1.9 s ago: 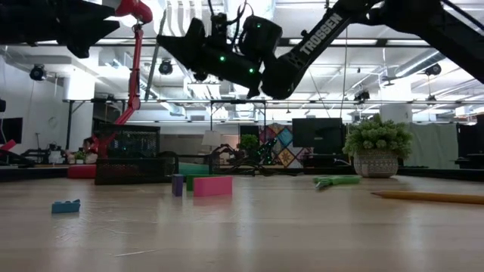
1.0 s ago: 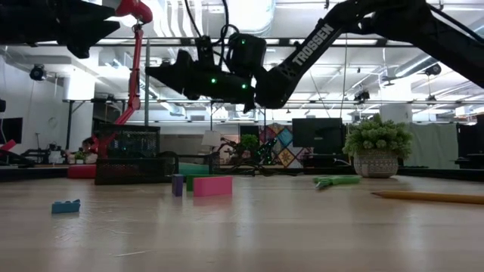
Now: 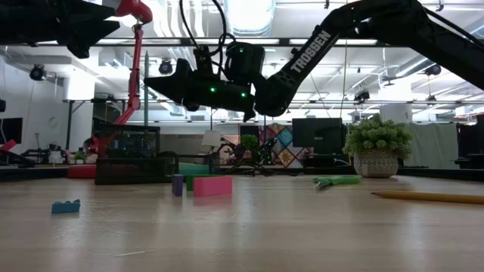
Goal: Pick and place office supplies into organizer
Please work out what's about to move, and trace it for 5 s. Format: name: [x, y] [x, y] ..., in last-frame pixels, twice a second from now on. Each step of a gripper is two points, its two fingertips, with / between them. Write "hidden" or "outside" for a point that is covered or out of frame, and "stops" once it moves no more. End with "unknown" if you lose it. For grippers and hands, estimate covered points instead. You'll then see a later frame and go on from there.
grey-blue pen: [146, 96] [148, 98] [147, 103] [146, 104] [145, 104] [143, 115] [139, 124] [129, 130] [119, 136] [114, 139] [114, 139]
robot's right gripper: [144, 80]/[144, 80] [145, 79]/[145, 79] [143, 89]/[143, 89] [141, 82]/[141, 82] [140, 90]/[140, 90] [138, 99]/[138, 99] [129, 115]/[129, 115] [127, 114]/[127, 115] [127, 116]/[129, 116] [126, 113]/[130, 115] [135, 95]/[138, 97]

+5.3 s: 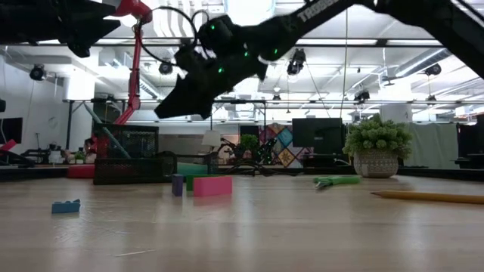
yellow pencil: [442, 198] [442, 198] [442, 198] [442, 198] [442, 198] [442, 198] [442, 198] [442, 198] [443, 197] [441, 196] [429, 187]
robot's right gripper: [154, 111]/[156, 113] [186, 103]/[188, 106] [256, 95]/[259, 99] [346, 85]/[346, 93] [424, 125]/[412, 133] [455, 188]/[439, 187] [450, 222]/[436, 214] [445, 221]/[436, 216] [442, 220]/[442, 220] [428, 206]/[428, 206] [409, 197]/[409, 197]

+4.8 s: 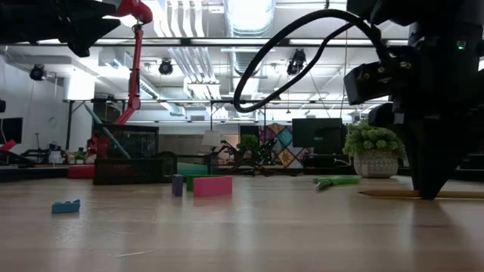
yellow pencil: [437, 194] [416, 175] [335, 145] [255, 125] [216, 90] [190, 80] [171, 76] [156, 77] [142, 77] [137, 86] [139, 101]
robot's right gripper: [417, 200]/[417, 200] [383, 179]/[383, 179] [299, 139]/[299, 139] [231, 111]/[231, 111] [201, 71]/[201, 71] [182, 52]/[182, 52] [156, 51]/[156, 51] [153, 32]/[153, 32] [140, 47]/[140, 47] [135, 73]/[135, 73] [135, 84]/[135, 84]

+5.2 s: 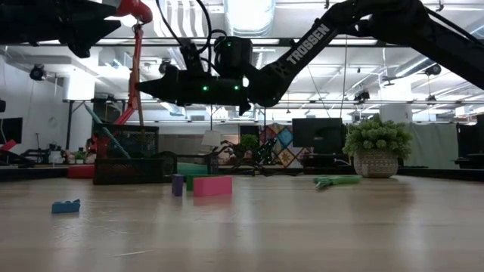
yellow pencil: [140, 107] [141, 103] [139, 116] [138, 128] [137, 132] [130, 130] [116, 138] stops
robot's right gripper: [134, 84]/[134, 84] [137, 79]/[137, 79] [142, 83]/[142, 83] [134, 107]/[134, 107] [131, 113]/[131, 113] [124, 111]/[125, 111] [123, 110]/[125, 110] [123, 108]/[125, 109] [123, 93]/[125, 94] [135, 78]/[135, 79] [197, 124]/[196, 125]

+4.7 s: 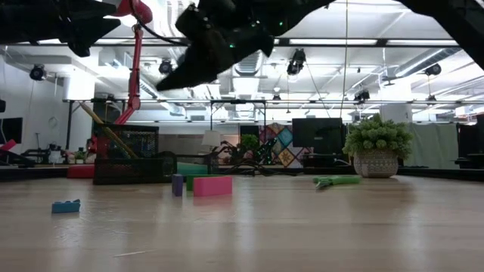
green-handled scissors: [335, 181] [335, 181] [335, 181] [335, 181] [335, 181] [335, 181] [335, 181] [336, 181] [337, 181] [337, 179] [326, 175]
robot's right gripper: [156, 86]/[156, 87] [218, 146]/[216, 146] [259, 133]/[257, 133] [315, 146]/[312, 145] [335, 163]/[336, 161] [345, 173]/[349, 170] [345, 173]/[352, 172] [347, 183]/[356, 182] [353, 190]/[359, 189] [359, 190]/[359, 190] [341, 179]/[341, 179]

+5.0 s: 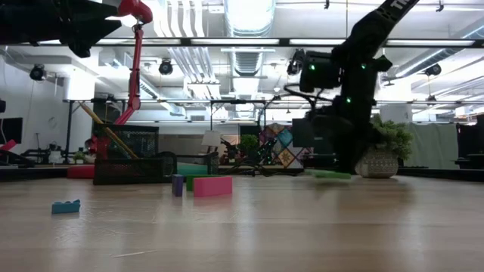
green-handled scissors: [326, 175] [296, 153] [266, 115] [235, 78] [209, 42] [180, 61] [152, 75] [150, 78] [150, 79] [150, 79] [143, 95]
robot's right gripper: [341, 179]/[341, 179] [313, 155]/[313, 155] [256, 90]/[256, 90] [235, 52]/[235, 52] [227, 39]/[227, 39] [197, 45]/[198, 45] [168, 50]/[168, 50] [165, 54]/[165, 54] [164, 53]/[164, 53] [166, 57]/[166, 57] [156, 77]/[156, 77]

